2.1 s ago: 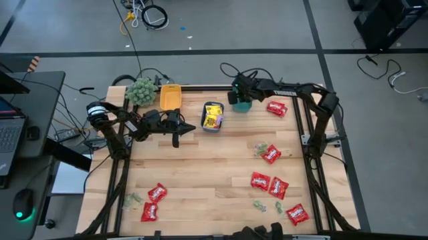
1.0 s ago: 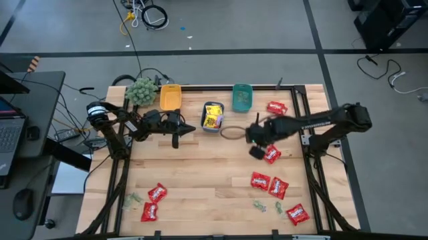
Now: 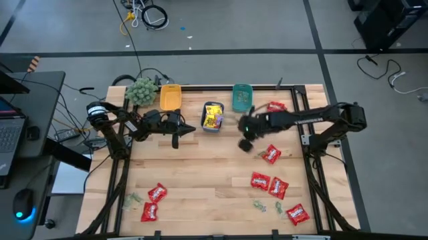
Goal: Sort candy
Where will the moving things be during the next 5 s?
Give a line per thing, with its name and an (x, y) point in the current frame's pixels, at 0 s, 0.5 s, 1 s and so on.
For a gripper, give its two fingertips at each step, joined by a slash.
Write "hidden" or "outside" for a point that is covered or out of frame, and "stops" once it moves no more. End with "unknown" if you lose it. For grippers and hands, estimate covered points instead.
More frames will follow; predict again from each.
robot's right gripper: (244, 135)/(244, 135) (241, 100)/(241, 100) (238, 104)/(239, 104) (236, 106)/(241, 104) (258, 147)/(259, 145) (261, 160)/(260, 151) (254, 154)/(254, 154) (242, 105)/(242, 105) (241, 104)/(242, 104) (241, 101)/(244, 101) (242, 112)/(243, 112)

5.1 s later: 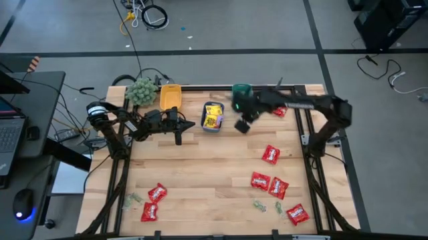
green wrapped candy: (259, 206) hidden hidden hidden hidden hidden hidden hidden hidden (241, 102) (241, 102)
robot's right gripper: (246, 119)/(246, 119) (254, 172)/(254, 172) (260, 206)/(262, 199) (259, 204)/(259, 203) (241, 180)/(241, 180) (235, 110)/(235, 110) (240, 98)/(240, 98) (239, 105)/(240, 104) (236, 106)/(238, 103) (254, 168)/(254, 168) (276, 202)/(279, 199)

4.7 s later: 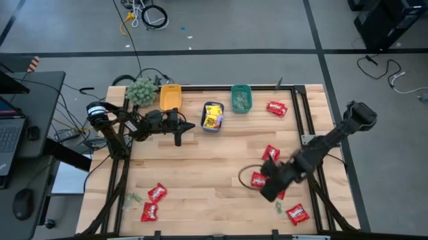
green wrapped candy: (280, 209) hidden hidden hidden hidden hidden hidden hidden (239, 100) stops
robot's left gripper: (195, 125)/(195, 125) (198, 137)/(198, 137) (200, 140)/(200, 140) (193, 138)/(193, 139) (190, 138)/(190, 138) (184, 147)/(184, 147) (166, 159)/(166, 159) (150, 188)/(150, 188) (142, 197)/(142, 202) (136, 194)/(135, 201) (138, 195)/(138, 196)
robot's right gripper: (264, 187)/(265, 186) (279, 207)/(283, 203) (278, 211)/(279, 209) (255, 170)/(255, 170) (244, 101)/(244, 101) (240, 98)/(241, 98) (241, 97)/(242, 95) (232, 116)/(232, 116) (227, 124)/(227, 124) stops

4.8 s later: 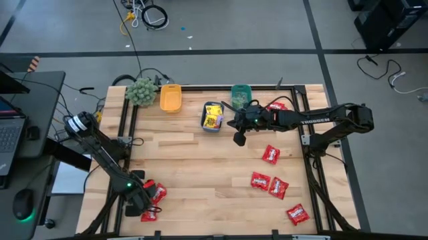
robot's left gripper: (138, 195)/(138, 198) (147, 183)/(147, 183) (190, 140)/(190, 141) (218, 96)/(218, 96) (247, 97)/(247, 97) (246, 96)/(246, 96) (243, 97)/(245, 98) (245, 98)/(247, 99) (233, 106)/(233, 106) (203, 133)/(203, 133) (158, 165)/(158, 165)
robot's right gripper: (227, 124)/(227, 124) (228, 123)/(228, 123) (237, 119)/(237, 119) (248, 108)/(248, 108) (252, 104)/(252, 104) (253, 104)/(253, 104) (253, 104)/(253, 104) (253, 104)/(253, 104) (245, 115)/(245, 115) (243, 122)/(243, 122) (242, 126)/(242, 126)

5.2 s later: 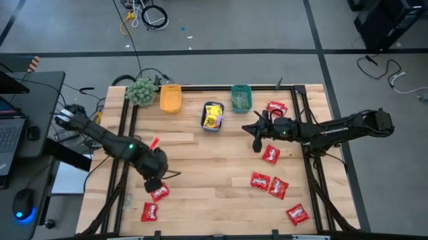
green wrapped candy: (128, 201) (128, 201) hidden hidden hidden hidden hidden hidden hidden (240, 101) (240, 101)
robot's left gripper: (154, 175)/(154, 175) (137, 191)/(137, 192) (129, 194)/(130, 199) (130, 200)/(131, 203) (139, 192)/(139, 192) (185, 154)/(185, 154) (218, 117)/(218, 117) (237, 102)/(237, 102) (239, 98)/(239, 99) (239, 94)/(240, 98) (238, 91)/(238, 92)
robot's right gripper: (242, 128)/(242, 128) (242, 128)/(242, 128) (242, 129)/(242, 128) (242, 128)/(242, 128) (242, 128)/(242, 128) (243, 124)/(243, 124) (244, 120)/(244, 120) (245, 117)/(245, 117) (245, 117)/(245, 117) (247, 115)/(248, 113) (266, 110)/(269, 107)

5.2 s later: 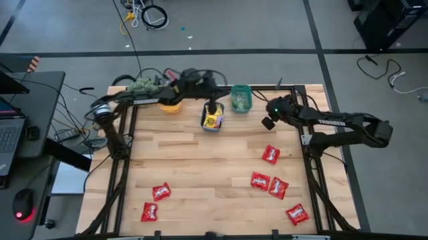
red Skittles packet: hidden hidden hidden hidden hidden hidden (239, 125) (234, 128) (226, 134) (218, 133) (196, 115)
robot's left gripper: (229, 93)/(229, 93) (197, 108)/(197, 108) (187, 111)/(188, 112) (195, 121)/(195, 124) (201, 126)/(201, 132) (201, 127)/(200, 133) (201, 127)/(201, 133) (210, 135)/(209, 142) (220, 136)/(219, 142) (221, 136)/(221, 136) (200, 116)/(200, 116)
robot's right gripper: (269, 111)/(272, 108) (272, 112)/(275, 109) (269, 110)/(270, 110) (250, 112)/(250, 112) (252, 123)/(254, 120) (261, 127)/(265, 121) (254, 127)/(254, 127) (230, 134)/(230, 134) (227, 139)/(227, 139) (226, 140)/(226, 140) (233, 127)/(235, 123)

